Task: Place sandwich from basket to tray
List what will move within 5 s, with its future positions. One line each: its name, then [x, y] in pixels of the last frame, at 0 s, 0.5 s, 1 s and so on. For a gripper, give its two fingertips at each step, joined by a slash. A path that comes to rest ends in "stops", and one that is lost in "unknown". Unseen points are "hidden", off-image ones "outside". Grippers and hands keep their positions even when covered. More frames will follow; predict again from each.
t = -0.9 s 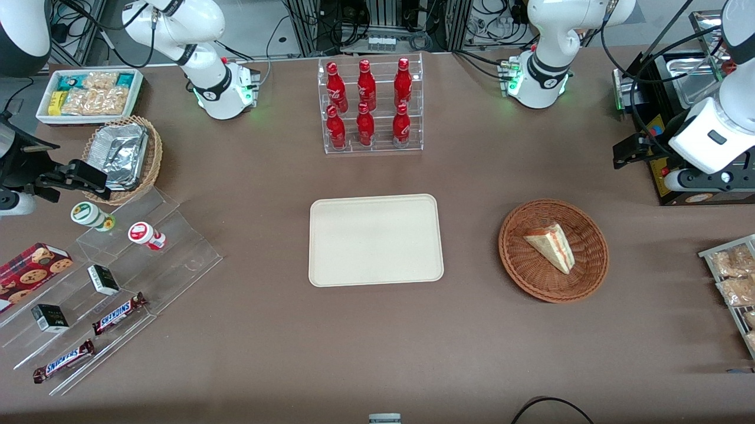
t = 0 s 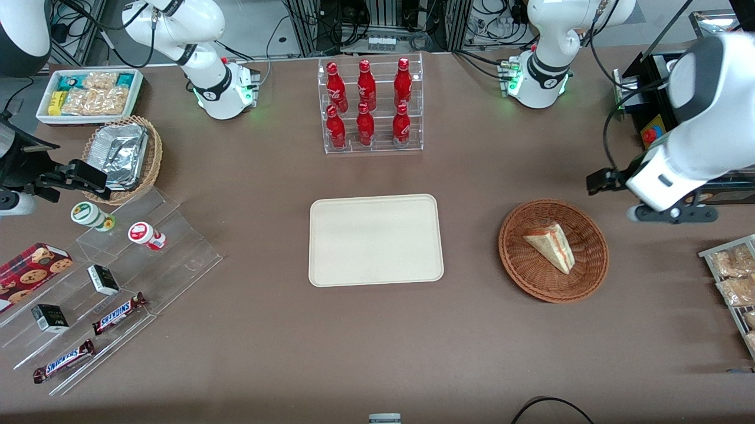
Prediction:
triangular sandwich: [552, 246] [552, 246] [552, 246] [552, 246] [552, 246] [552, 246] [552, 246] [552, 246] [548, 245] [508, 246] [445, 246]
gripper: [592, 191]/[635, 191] [567, 211]/[605, 212] [562, 224]/[598, 222] [548, 239]/[577, 224] [547, 243]/[568, 221] [545, 240]/[566, 219] [539, 245]/[559, 225] [542, 241]/[552, 231] [551, 236]/[556, 231] [507, 228]/[512, 226] [436, 228]/[442, 226]

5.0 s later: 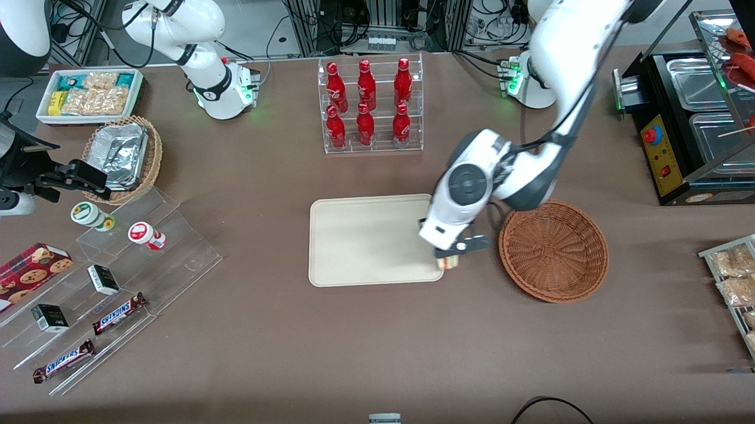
triangular sandwich: [446, 246] [407, 242] [382, 239] stops
gripper: [438, 228]/[443, 226] [394, 224]/[399, 223] [376, 222]/[381, 221] [374, 223]/[379, 221] [368, 227]/[384, 222] [357, 228]/[388, 219] [358, 220]/[391, 210] [395, 217]/[432, 207] [460, 216]/[501, 210] [543, 194]/[587, 193] [572, 172]/[618, 172]

